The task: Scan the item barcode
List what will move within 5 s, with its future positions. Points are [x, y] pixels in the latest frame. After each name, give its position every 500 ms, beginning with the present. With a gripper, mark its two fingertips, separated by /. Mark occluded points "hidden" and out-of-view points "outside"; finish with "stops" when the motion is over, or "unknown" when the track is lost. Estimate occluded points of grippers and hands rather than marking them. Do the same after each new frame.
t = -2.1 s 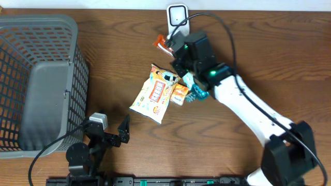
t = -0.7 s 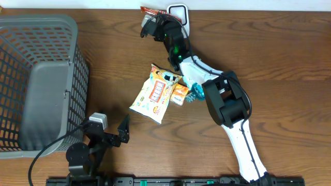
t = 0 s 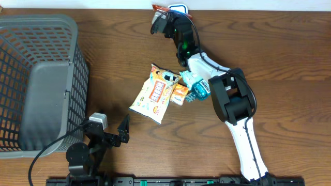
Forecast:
red snack bar: [172, 11] [170, 13] [179, 29] [198, 57] [197, 58] [197, 58] [197, 59] [205, 64] [276, 62] [317, 94] hidden
pale blue wipes packet: [195, 75] [195, 75] [195, 75] [195, 75] [195, 75] [195, 75] [195, 75] [201, 77] [205, 77] stops
teal mouthwash bottle: [207, 86] [207, 86] [207, 86] [207, 86] [207, 86] [207, 86] [207, 86] [209, 90] [210, 93] stops
robot's right gripper: [170, 9]/[170, 9] [170, 10]/[170, 10] [162, 18]/[162, 18] outside [253, 27]/[266, 23] [195, 44]/[214, 47] [190, 51]/[207, 62] [202, 56]/[202, 56] [297, 46]/[297, 46] [329, 93]/[329, 93] outside

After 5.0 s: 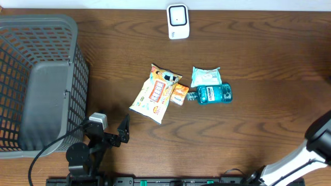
pale blue wipes packet: [206, 77] [206, 77] [206, 77] [206, 77] [206, 77] [202, 82] [191, 79] [183, 74] hidden hidden hidden
robot's right gripper: outside [290, 32]/[308, 50] [194, 53]/[218, 56] [185, 69]/[204, 68] [189, 76]/[204, 75] [202, 83]/[202, 83] [184, 77]/[184, 77] [179, 84]/[179, 84] [178, 82]/[178, 82] [179, 90]/[183, 87] [175, 92]/[189, 84]

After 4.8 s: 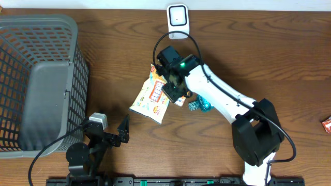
pale blue wipes packet: hidden [189, 81] [188, 81] [187, 81] [187, 81] [187, 81] [188, 91] [187, 95] [185, 100] [181, 119] [180, 122]
small orange tissue pack: [179, 96] [179, 96] [179, 96] [179, 96] [179, 96] [179, 96] [178, 102] stops
robot's right gripper: [170, 97]/[181, 88] [184, 81]/[203, 77] [186, 67]/[201, 77] [186, 80]/[196, 92] [191, 76]/[201, 90] [193, 81]/[193, 82] [190, 94]/[191, 94] [188, 94]/[188, 94] [183, 105]/[183, 105] [179, 123]/[179, 123] [177, 127]/[177, 128]

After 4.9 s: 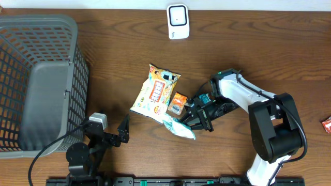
pale blue wipes packet: [179, 127] [184, 102] [182, 72] [185, 52] [185, 7] [177, 4] [173, 4] [197, 15] [250, 45] [312, 86] [324, 102]
robot's right gripper: [177, 128]/[177, 128] [181, 102]/[181, 102] [182, 69]/[183, 69] [196, 49]/[197, 49] outside outside [180, 2]/[181, 2] [194, 14]/[194, 14] [288, 35]/[288, 35] outside [326, 77]/outside

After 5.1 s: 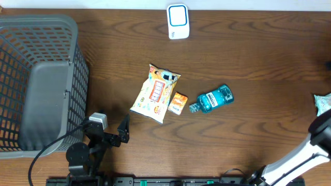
robot's right gripper: [329, 70]/outside [313, 25]/[328, 51] [236, 39]/[252, 64] [189, 75]/[210, 90] [196, 88]/[217, 100] [196, 90]/[217, 102] [224, 85]/[249, 105] [202, 97]/[221, 114] [200, 95]/[215, 113] [198, 92]/[211, 110] [198, 94]/[210, 111]

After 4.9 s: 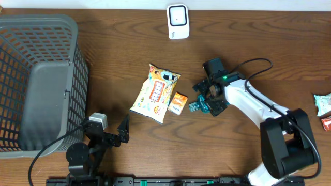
teal mouthwash bottle: [212, 100] [210, 98] [203, 97] [188, 95] [179, 96] stops
robot's right gripper: [198, 92]/[211, 110] [197, 96]/[205, 106] [191, 96]/[199, 106] [183, 95]/[190, 106] [185, 98]/[193, 110] [189, 93]/[202, 104] [203, 94]/[229, 95] [180, 114]/[207, 101] [169, 117]/[191, 99] [163, 119]/[181, 101] [160, 117]/[175, 99]

